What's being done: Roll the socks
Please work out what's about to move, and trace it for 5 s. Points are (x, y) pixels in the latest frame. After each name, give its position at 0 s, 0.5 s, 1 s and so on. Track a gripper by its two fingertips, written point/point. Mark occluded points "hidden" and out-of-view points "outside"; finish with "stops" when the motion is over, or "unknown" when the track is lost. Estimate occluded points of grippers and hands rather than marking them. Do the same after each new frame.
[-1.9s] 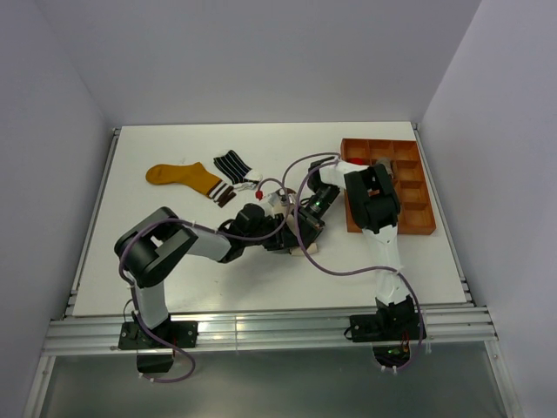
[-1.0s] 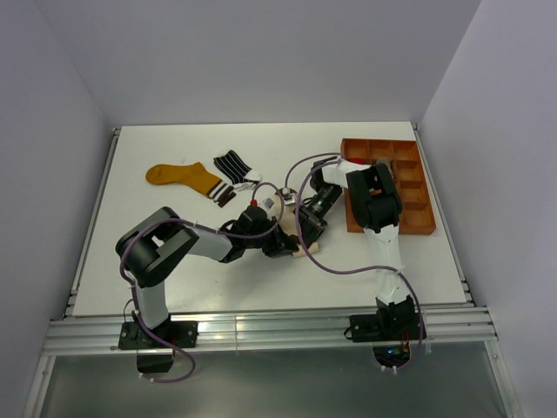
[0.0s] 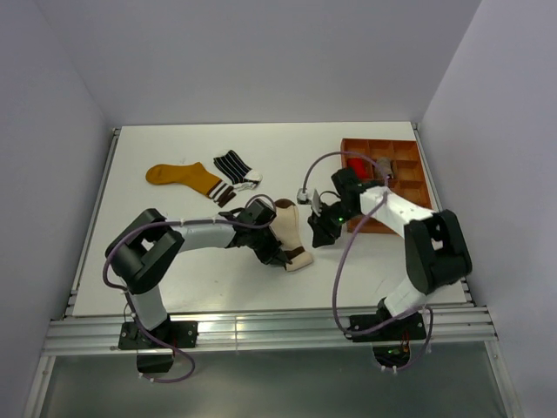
beige and brown sock: (290, 234) (289, 233) (289, 233) (289, 234) (290, 235) (294, 238) (299, 243) stops
robot's left gripper: (290, 262)/(290, 262) (289, 263)/(289, 263) (290, 263)/(290, 263) (290, 262)/(290, 262) (290, 263)/(291, 262) (289, 263)/(291, 261) (286, 256)/(290, 252) (286, 239)/(292, 237) (296, 252)/(304, 253) (293, 260)/(300, 261) (299, 262)/(299, 262)
robot's right gripper: (313, 245)/(315, 238) (306, 263)/(305, 249) (297, 268)/(295, 255) (298, 264)/(297, 260) (298, 265)/(298, 263) (299, 266)/(299, 264) (305, 270)/(305, 269) (303, 267)/(303, 266) stops

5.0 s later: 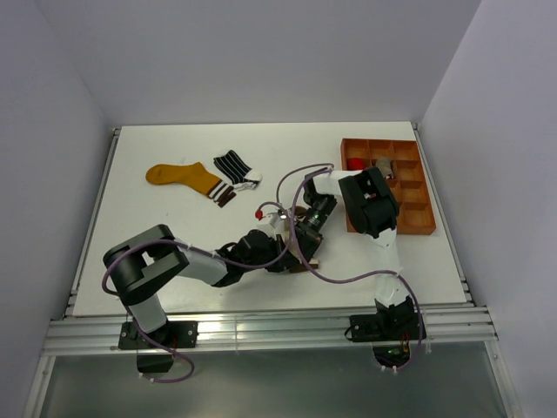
robot's left gripper: (299, 262)/(299, 262) (292, 269)/(292, 269) (294, 269)/(294, 269) (295, 266)/(295, 266) (295, 266)/(295, 266) (296, 265)/(296, 265) (294, 257)/(299, 252) (295, 233)/(304, 228) (294, 240)/(302, 235) (286, 242)/(293, 238) (284, 243)/(291, 238)
robot's right gripper: (304, 264)/(304, 264) (302, 249)/(303, 247) (314, 230)/(317, 219) (311, 270)/(310, 255) (303, 274)/(301, 258) (301, 268)/(301, 266) stops

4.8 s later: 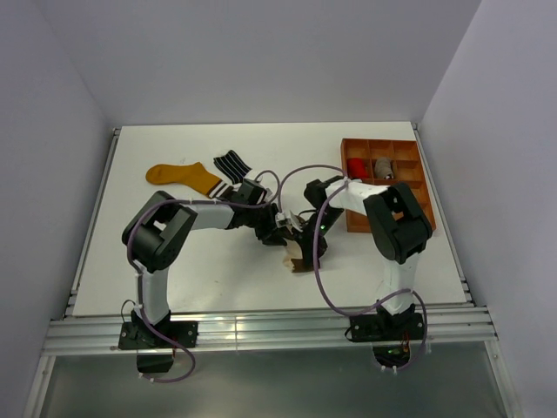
robot's left gripper: (286, 243)/(292, 238) (274, 241)/(282, 235) (267, 238)/(274, 234) (292, 248)/(299, 248) (301, 260)/(308, 261) (300, 265)/(306, 266) (302, 268)/(303, 268) stops
robot's right gripper: (305, 267)/(305, 266) (306, 271)/(306, 270) (307, 273)/(307, 272) (308, 273)/(308, 272) (308, 273)/(308, 272) (309, 274)/(309, 273) (309, 273)/(309, 273) (310, 272)/(311, 271) (312, 255)/(313, 251) (321, 253)/(322, 243) (314, 276)/(313, 261)

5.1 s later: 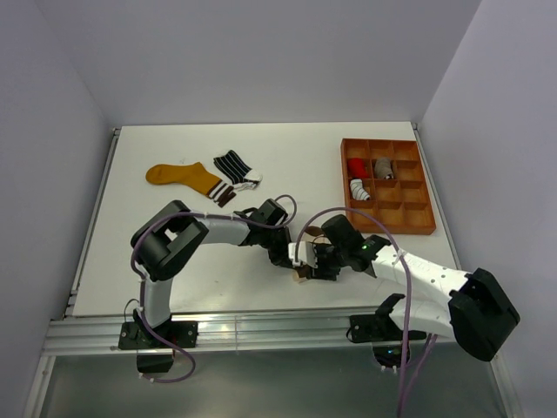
robot's left gripper: (302, 268)/(302, 268) (301, 268)/(302, 267) (294, 236)/(303, 232) (295, 240)/(307, 239) (302, 246)/(302, 246) (289, 240)/(289, 240) (285, 235)/(291, 233) (293, 232)/(303, 230) (305, 233)/(308, 233) (315, 228)/(315, 228) (321, 232)/(321, 232)
robot's right gripper: (313, 275)/(312, 260) (311, 270)/(311, 269) (310, 269)/(310, 267) (309, 268)/(309, 266) (308, 268)/(308, 265) (315, 263)/(315, 260) stops

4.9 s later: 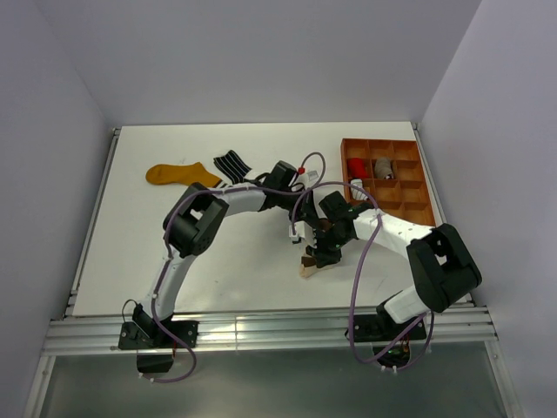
beige and brown sock: (318, 249) (312, 246) (307, 244) (301, 241) (296, 241) (290, 240) (286, 240) (283, 239) (293, 243) (300, 249) (307, 256)
robot's left gripper: (322, 228)/(322, 228) (317, 236)/(320, 235) (302, 229)/(302, 229) (292, 227)/(293, 226) (284, 225)/(292, 220) (278, 221)/(288, 215) (273, 218)/(283, 214) (269, 217)/(280, 212) (260, 204)/(270, 197) (252, 198)/(261, 192) (285, 233)/(294, 235)
robot's right gripper: (317, 265)/(317, 263) (317, 265)/(317, 262) (314, 260)/(314, 257) (307, 254)/(307, 253) (301, 253)/(301, 251) (296, 253)/(296, 251) (295, 254)/(295, 253) (293, 253)/(293, 251) (302, 258)/(302, 257) (309, 264)/(309, 263) (310, 265)/(310, 264)

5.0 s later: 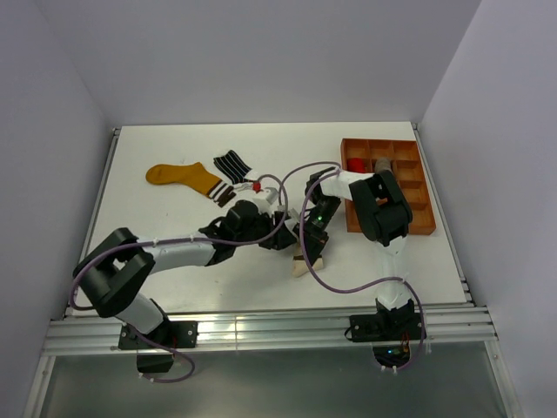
robot's left gripper: (287, 236)/(296, 239) (295, 251)/(304, 255) (299, 257)/(306, 260) (306, 260)/(306, 260) (308, 258)/(308, 258) (310, 258)/(310, 258) (310, 259)/(310, 259) (309, 259)/(309, 259) (306, 261)/(306, 261) (303, 261)/(303, 261) (302, 259)/(302, 259)
robot's right gripper: (310, 265)/(310, 264) (311, 266)/(311, 265) (312, 268)/(312, 267) (313, 268)/(314, 267) (315, 262)/(317, 260) (318, 254)/(321, 249) (319, 246)/(321, 241) (325, 241)/(328, 234) (331, 261)/(332, 244) (318, 269)/(315, 250) (315, 272)/(312, 259)

